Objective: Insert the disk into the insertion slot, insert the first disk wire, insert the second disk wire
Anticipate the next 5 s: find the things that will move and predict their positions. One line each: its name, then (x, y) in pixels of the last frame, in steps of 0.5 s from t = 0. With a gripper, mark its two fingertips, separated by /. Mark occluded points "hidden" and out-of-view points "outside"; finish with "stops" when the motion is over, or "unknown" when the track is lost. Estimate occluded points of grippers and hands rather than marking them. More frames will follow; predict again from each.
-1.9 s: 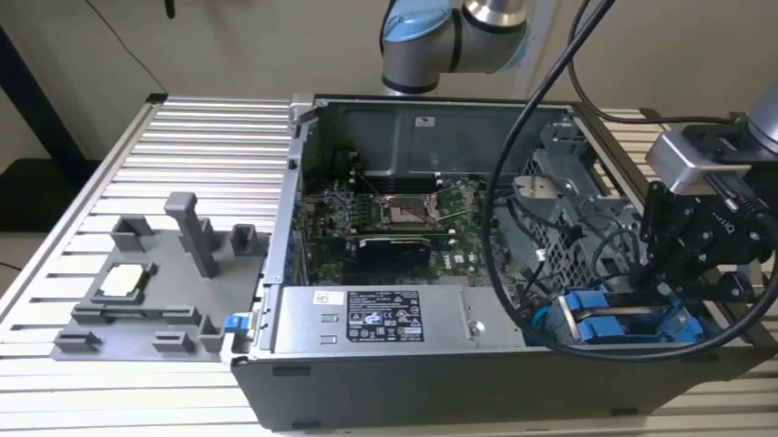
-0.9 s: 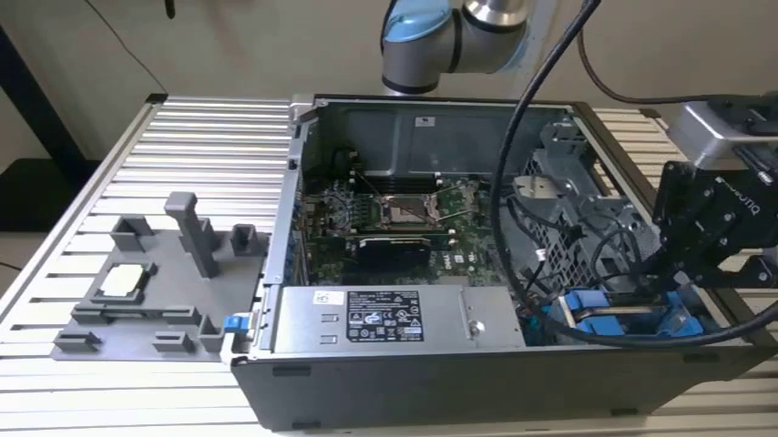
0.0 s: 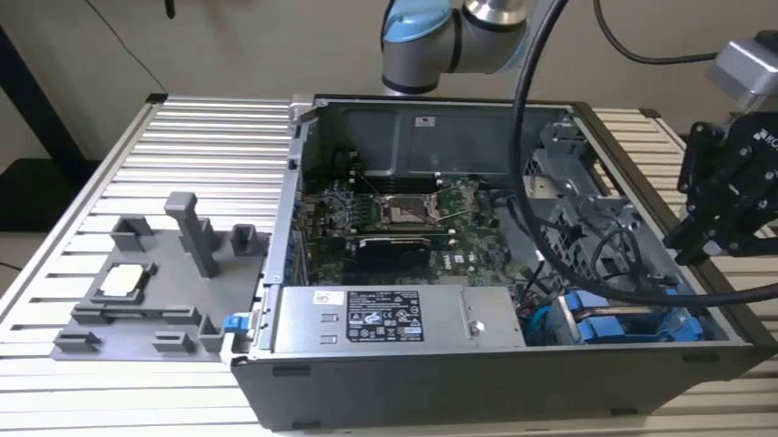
gripper: (672, 246)/(683, 261) (674, 244)/(685, 259) (672, 241)/(683, 255) (658, 229)/(668, 243) (642, 217)/(651, 230) (625, 206)/(633, 218) (606, 205)/(614, 217) (584, 205)/(591, 217) (569, 206)/(575, 218) (567, 207)/(573, 219) (572, 216)/(580, 228)

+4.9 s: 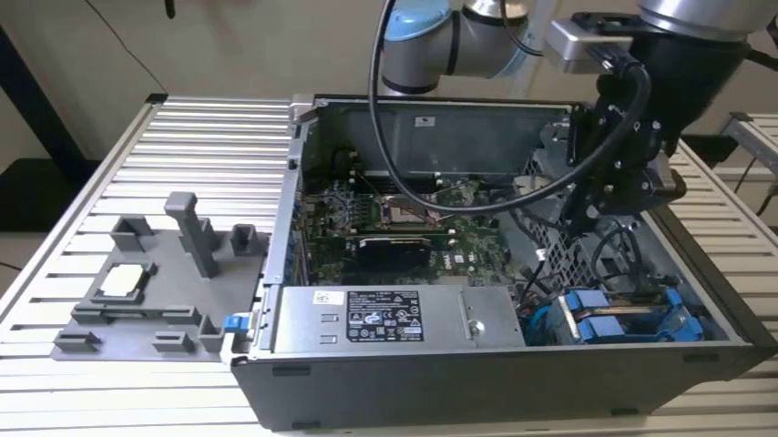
gripper: (571, 215)/(578, 227) (575, 222)/(583, 234) (570, 224)/(578, 235) (565, 226)/(573, 237) (561, 226)/(568, 237) (561, 226)/(569, 236) (562, 228)/(570, 238) (567, 228)/(575, 238) stops

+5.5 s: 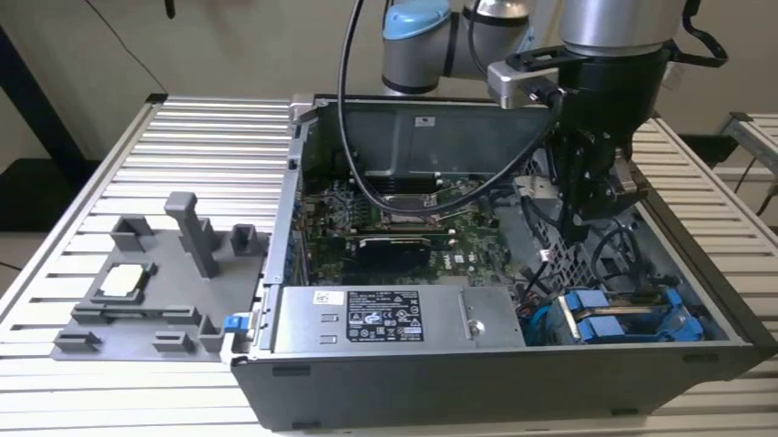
black disk cable with connector: (542, 232) (548, 233) (554, 235) (561, 237) (569, 242) (575, 246) stops
gripper: (570, 232)/(573, 236) (575, 235)/(578, 239) (585, 241)/(588, 246) (595, 251)/(598, 255) (605, 261)/(609, 265) (616, 271)/(620, 276) (627, 282)/(631, 287) (625, 280)/(630, 286) (616, 267)/(620, 273) (611, 260)/(615, 265) (612, 260)/(615, 266)

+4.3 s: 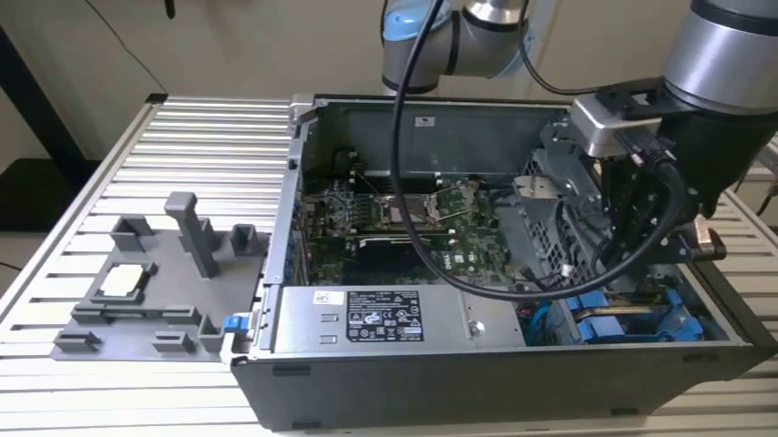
gripper: (613, 262)/(616, 267) (612, 260)/(615, 265) (613, 261)/(616, 266) (616, 262)/(620, 267) (621, 267)/(624, 273) (627, 277)/(631, 283) stops

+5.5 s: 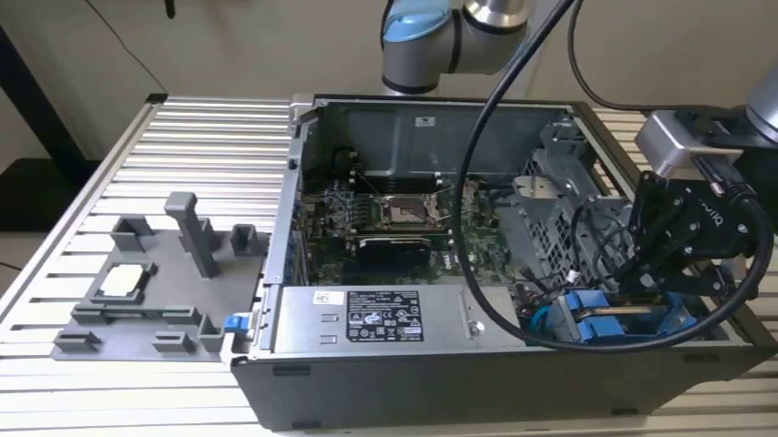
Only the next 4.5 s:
gripper: (625, 279)/(628, 285) (627, 280)/(630, 285) (627, 281)/(630, 286) (626, 282)/(629, 288) (624, 284)/(627, 290) (623, 281)/(630, 295) (627, 280)/(633, 293) (629, 277)/(636, 290) (641, 263)/(648, 277) (645, 259)/(652, 272)

